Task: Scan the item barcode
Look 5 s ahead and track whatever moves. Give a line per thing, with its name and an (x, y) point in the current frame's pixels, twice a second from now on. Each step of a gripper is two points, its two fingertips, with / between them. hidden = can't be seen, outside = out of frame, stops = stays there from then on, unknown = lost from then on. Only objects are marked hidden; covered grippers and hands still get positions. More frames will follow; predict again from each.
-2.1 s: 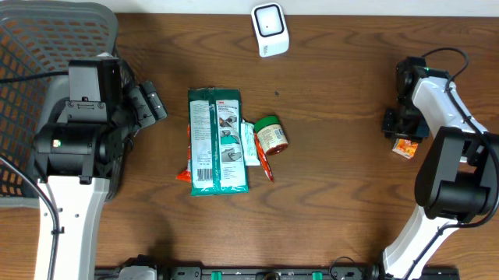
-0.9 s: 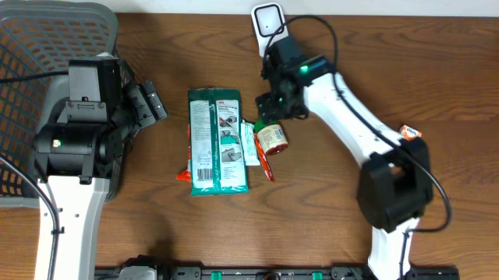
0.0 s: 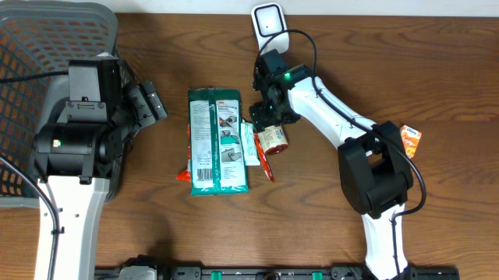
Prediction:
green-lidded jar: (271, 135) (271, 135) (272, 136) (274, 136) (281, 138) (285, 143) (285, 138) (280, 120) (261, 62) stops
robot's right gripper: (255, 127)/(279, 120) (256, 127)/(278, 120) (258, 126)/(276, 121) (260, 127)/(278, 121) (266, 129)/(284, 123) (268, 136)/(292, 128) (274, 139)/(292, 132) (280, 122)/(300, 116) (278, 115)/(301, 111) (270, 74)/(302, 72) (254, 38)/(285, 38)

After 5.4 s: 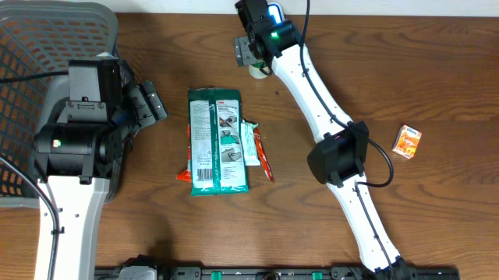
green-lidded jar: (260, 61) (260, 61) (259, 60) (258, 59) (258, 60) (262, 66) (278, 85) (285, 97) (290, 108) (311, 128) (305, 141)
robot's right gripper: (245, 52)/(274, 47) (249, 63)/(273, 58) (256, 71)/(272, 67) (238, 46)/(273, 41) (243, 56)/(270, 53) (251, 64)/(271, 61) (269, 79)/(291, 76) (272, 94)/(296, 91) (268, 96)/(293, 93) (299, 121)/(325, 121) (298, 136)/(318, 147)

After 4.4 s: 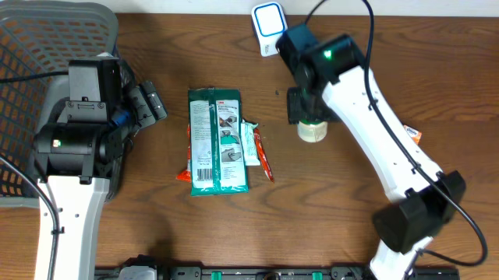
green-lidded jar: (313, 124) (306, 141) (304, 141) (305, 140) (305, 139) (305, 139) (304, 139) (304, 139) (304, 137) (299, 108) (283, 28)
robot's right gripper: (298, 118)/(325, 117) (298, 133)/(319, 142) (294, 129)/(320, 149) (291, 127)/(329, 135) (298, 114)/(328, 121) (292, 126)/(321, 133) (291, 136)/(317, 142) (290, 137)/(316, 143) (293, 141)/(315, 144) (290, 119)/(314, 116) (267, 16)/(293, 12)

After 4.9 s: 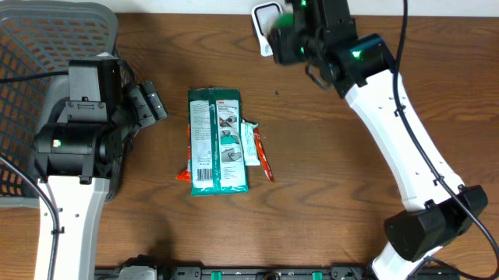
green-lidded jar: (283, 28) hidden hidden (278, 12) (332, 76) (368, 124) (392, 140) (400, 140) stops
small orange box: hidden (407, 142) hidden hidden (407, 142) (407, 142) (412, 142) (419, 142) stops
robot's right gripper: (270, 32)/(296, 27) outside (261, 2)/(283, 0) (263, 14)/(285, 11) (322, 78)/(348, 76) (354, 123)/(376, 128) (390, 134)/(411, 143) (385, 138)/(420, 152) (373, 104)/(411, 116) (287, 121)/(324, 117) (232, 144)/(266, 128)

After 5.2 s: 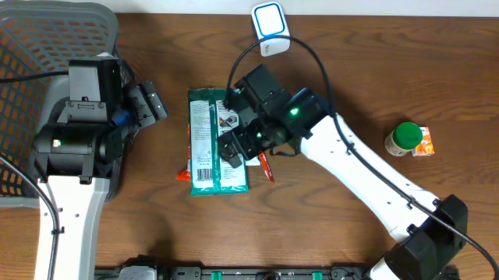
red stick sachet: (263, 156) (263, 156) (263, 156) (263, 156) (263, 156) (264, 156) (279, 148) (299, 138) (302, 139) (298, 144) (295, 149)
robot's right gripper: (220, 156)/(253, 137) (217, 160)/(250, 141) (227, 159)/(252, 145) (243, 153)/(262, 145) (255, 165)/(272, 158) (265, 171)/(272, 168) (289, 160)/(289, 160) (304, 150)/(304, 150) (306, 152)/(306, 152) (300, 155)/(300, 155) (301, 159)/(307, 158)

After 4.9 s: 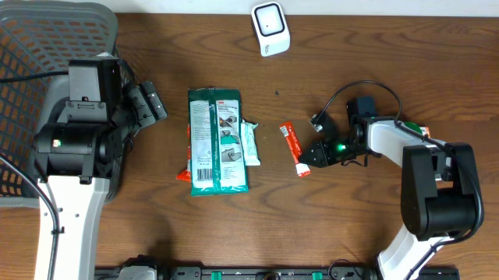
robot's right gripper: (301, 160)/(305, 159) (308, 143)/(311, 143) (295, 140)/(295, 140) (294, 138)/(294, 138) (297, 144)/(297, 144) (291, 123)/(291, 123) (286, 135)/(286, 135) (283, 120)/(283, 120) (280, 131)/(280, 131) (282, 121)/(283, 121) (293, 157)/(294, 157)

